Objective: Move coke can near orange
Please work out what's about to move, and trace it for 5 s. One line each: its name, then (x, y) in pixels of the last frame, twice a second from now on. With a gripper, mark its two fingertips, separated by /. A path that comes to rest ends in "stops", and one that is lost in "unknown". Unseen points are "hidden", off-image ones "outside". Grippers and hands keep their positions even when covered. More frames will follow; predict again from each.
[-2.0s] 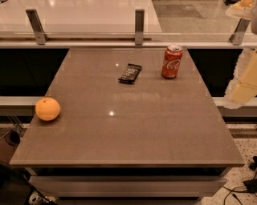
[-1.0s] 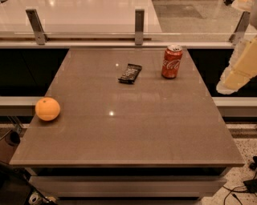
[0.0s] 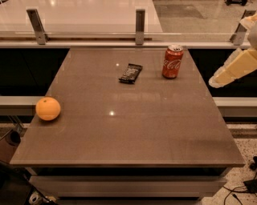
robot gripper: (211, 83)/(241, 22) (204, 78)/(237, 28) (194, 72)/(227, 31) (193, 72)/(226, 33) (191, 73)/(224, 40) (189, 74)/(221, 46) (185, 73)/(213, 48) (178, 73)/(203, 50) (171, 71)/(193, 48) (170, 67)/(184, 49) (168, 62)/(175, 51)

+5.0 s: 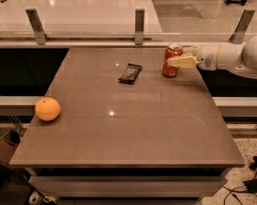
red coke can: (173, 60) (172, 59) (170, 59) (168, 59) (164, 58) (158, 61) (149, 66) (136, 71) (125, 76) (124, 77) (122, 78)
robot gripper: (168, 62)/(175, 51) (167, 61)/(173, 51) (166, 61)/(171, 51) (163, 61)/(169, 50) (160, 60)/(165, 49) (153, 65)/(158, 52) (143, 71)/(149, 58) (132, 76)/(137, 62) (120, 82)/(126, 67) (119, 82)/(125, 67) (117, 83)/(122, 69)

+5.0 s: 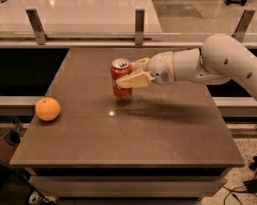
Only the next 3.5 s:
red coke can: (122, 78) (112, 83) (101, 87) (91, 93) (84, 100) (82, 101) stops
robot gripper: (117, 83)/(122, 69) (108, 88)/(113, 74) (96, 92)/(101, 78) (86, 99)/(91, 83) (78, 106)/(84, 90) (76, 108)/(82, 92) (75, 109)/(81, 93) (74, 109)/(80, 92)

